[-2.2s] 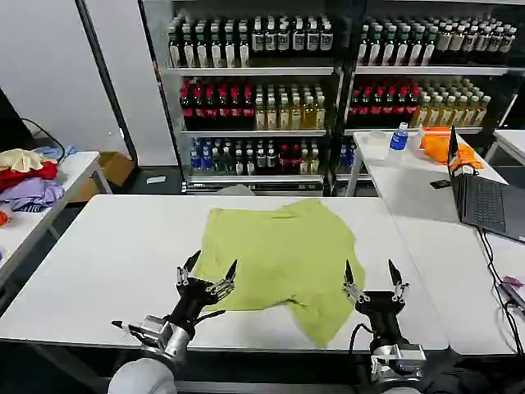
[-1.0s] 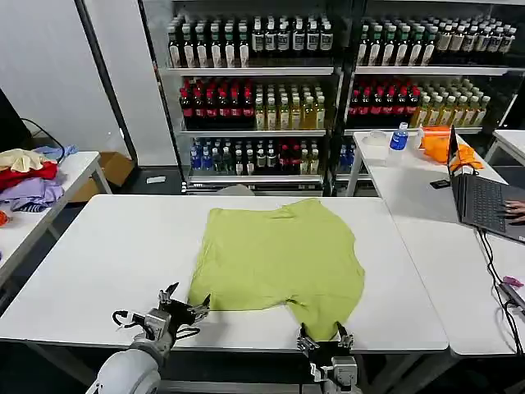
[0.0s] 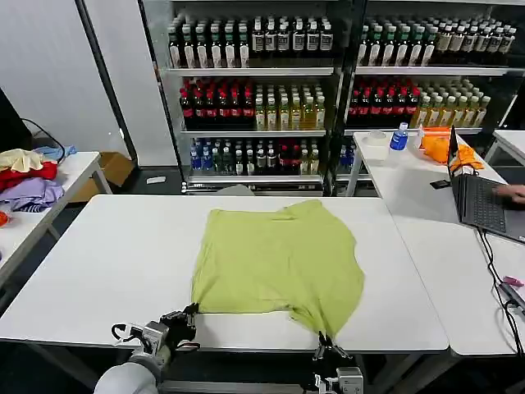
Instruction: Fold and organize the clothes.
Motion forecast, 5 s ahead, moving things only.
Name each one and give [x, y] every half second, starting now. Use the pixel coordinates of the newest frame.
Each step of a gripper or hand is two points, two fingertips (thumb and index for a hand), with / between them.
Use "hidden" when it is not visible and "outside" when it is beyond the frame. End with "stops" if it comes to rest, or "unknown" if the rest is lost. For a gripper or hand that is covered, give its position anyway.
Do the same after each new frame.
lime green t-shirt: [281, 263] [282, 265] [282, 257] [282, 250] [282, 250] [281, 250] [281, 250] [281, 250] [282, 252] [283, 260] [284, 274]
human hand: [506, 197]/[494, 190] [492, 191]/[477, 184] [492, 191]/[478, 186] [492, 190]/[480, 186] [491, 189]/[479, 185] [491, 189]/[479, 185] [491, 189]/[479, 185] [491, 189]/[479, 185] [491, 189]/[481, 186] [491, 189]/[483, 185] [491, 189]/[486, 184]
robot's left gripper: [197, 309]/[198, 309] [195, 297]/[196, 297] [200, 284]/[201, 284] [207, 266]/[208, 267] [209, 254]/[210, 255] [194, 250]/[219, 257] [190, 263]/[216, 269] [195, 270]/[216, 275] [205, 279]/[207, 280] [210, 288]/[212, 288] [202, 305]/[204, 306]
robot's right gripper: [322, 327]/[322, 327] [344, 304]/[344, 304] [350, 279]/[350, 279] [348, 252]/[348, 252] [339, 239]/[339, 239] [324, 248]/[351, 240] [343, 263]/[371, 258] [345, 281]/[373, 278] [355, 282]/[355, 282] [357, 289]/[357, 289] [362, 314]/[362, 314]

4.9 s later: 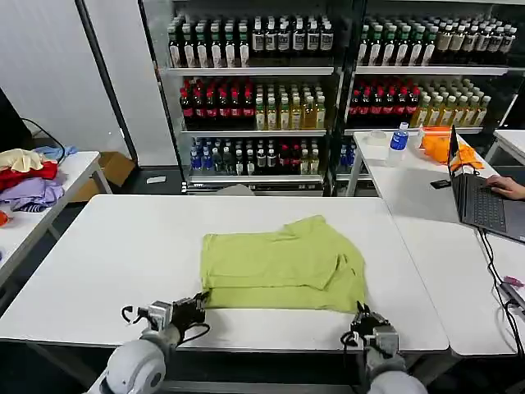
lime green t-shirt: [284, 268] [282, 287] [281, 291] [281, 291] [281, 291] [280, 291] [273, 291] [270, 290] [271, 289] [271, 289] [270, 295]
human hand: [491, 189]/[486, 184] [492, 189]/[486, 184] [500, 195]/[492, 190] [512, 204]/[502, 202] [513, 206]/[504, 205] [514, 208]/[505, 207] outside outside outside outside outside
robot's left gripper: [206, 300]/[207, 300] [179, 316]/[207, 323] [174, 288]/[202, 296] [191, 253]/[216, 258] [199, 244]/[222, 250] [208, 254]/[209, 254] [207, 262]/[208, 262] [207, 264]/[207, 264] [205, 251]/[206, 251] [202, 250]/[203, 250] [200, 263]/[201, 263]
robot's right gripper: [359, 309]/[359, 309] [352, 321]/[384, 317] [350, 287]/[381, 283] [333, 246]/[359, 243] [319, 226]/[343, 224] [314, 224]/[314, 224] [313, 232]/[313, 232] [311, 231]/[311, 231] [316, 220]/[316, 220] [329, 227]/[329, 227] [335, 249]/[335, 249]

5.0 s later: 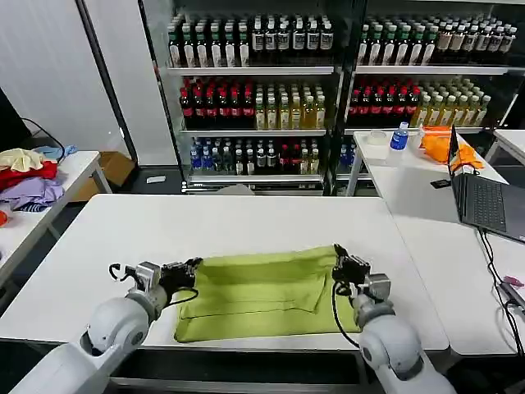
lime green t-shirt: [270, 295] [271, 305] [274, 307] [276, 307] [276, 307] [276, 307] [276, 307] [255, 302] [220, 294] [214, 287] [229, 289]
robot's left gripper: [200, 263]/[201, 263] [199, 285]/[200, 285] [186, 294]/[211, 305] [180, 287]/[207, 296] [167, 300]/[196, 300] [189, 313]/[195, 311] [195, 315]/[197, 314] [187, 307]/[189, 306] [141, 274]/[142, 274] [151, 246]/[152, 245] [208, 254]/[209, 253]
robot's right gripper: [335, 249]/[335, 249] [340, 270]/[340, 270] [323, 284]/[352, 281] [328, 289]/[358, 285] [329, 298]/[360, 295] [329, 302]/[361, 299] [327, 303]/[359, 300] [328, 303]/[360, 300] [331, 301]/[363, 298] [330, 305]/[362, 301] [331, 307]/[363, 304]

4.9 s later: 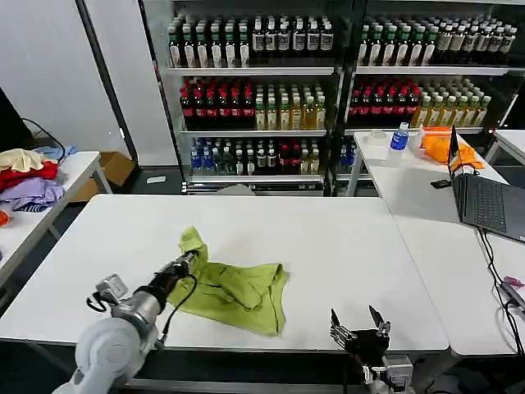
lime green t-shirt: [227, 288] [237, 295] [239, 295] [239, 295] [239, 296] [239, 296] [241, 297] [246, 298] [221, 286] [154, 254] [136, 249]
robot's left gripper: [197, 251]/[198, 250] [227, 276]/[250, 271] [243, 273]/[267, 271] [214, 266]/[239, 264] [194, 280]/[218, 278] [197, 283]/[218, 277] [211, 291]/[222, 286] [223, 294]/[224, 293] [216, 285]/[217, 284] [143, 233]/[143, 232] [138, 236]/[140, 236]
robot's right gripper: [331, 307]/[363, 304] [332, 305]/[363, 302] [330, 306]/[362, 303] [332, 305]/[364, 302] [336, 304]/[369, 301] [341, 302]/[373, 300] [343, 302]/[377, 301] [346, 302]/[379, 301] [347, 301]/[380, 299] [348, 296]/[382, 294] [346, 296]/[380, 295]

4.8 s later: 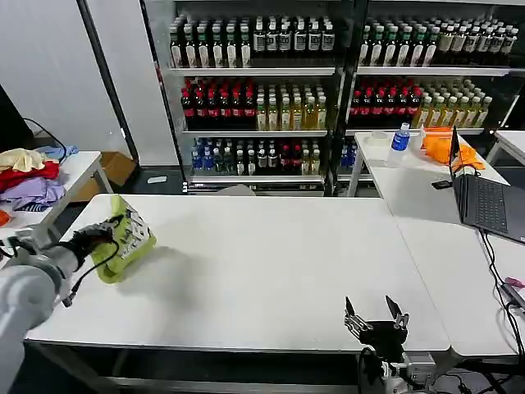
lime green t-shirt: [122, 240] [156, 263] [208, 268] [230, 268] [252, 268] [257, 268] [257, 268] [257, 268] [258, 266] stops
robot's left gripper: [121, 219]/[122, 219] [180, 255]/[181, 255] [240, 264]/[241, 264] [269, 240]/[294, 248] [258, 228]/[284, 229] [196, 233]/[223, 230] [178, 240]/[205, 236] [172, 241]/[199, 237] [168, 241]/[195, 237] [168, 241]/[196, 237] [172, 240]/[201, 238]
robot's right gripper: [346, 295]/[379, 294] [350, 296]/[385, 295] [354, 296]/[389, 296] [350, 293]/[385, 293] [335, 283]/[367, 283] [308, 256]/[334, 259] [295, 241]/[295, 241] [295, 239]/[295, 239] [293, 231]/[293, 231] [285, 226]/[308, 227] [316, 230]/[343, 229]

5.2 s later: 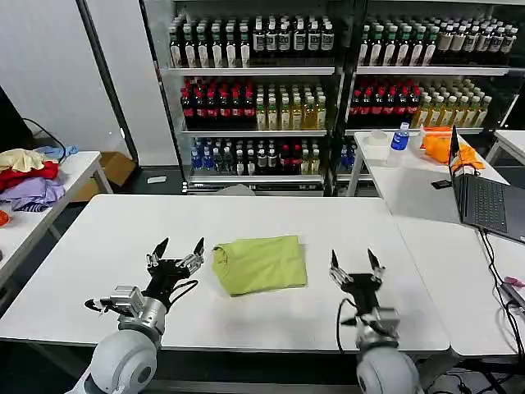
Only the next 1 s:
robot's left gripper: [172, 240]/[201, 240] [179, 243]/[209, 246] [182, 246]/[212, 252]
robot's right gripper: [329, 244]/[358, 243] [357, 266]/[392, 265] [365, 273]/[403, 271]

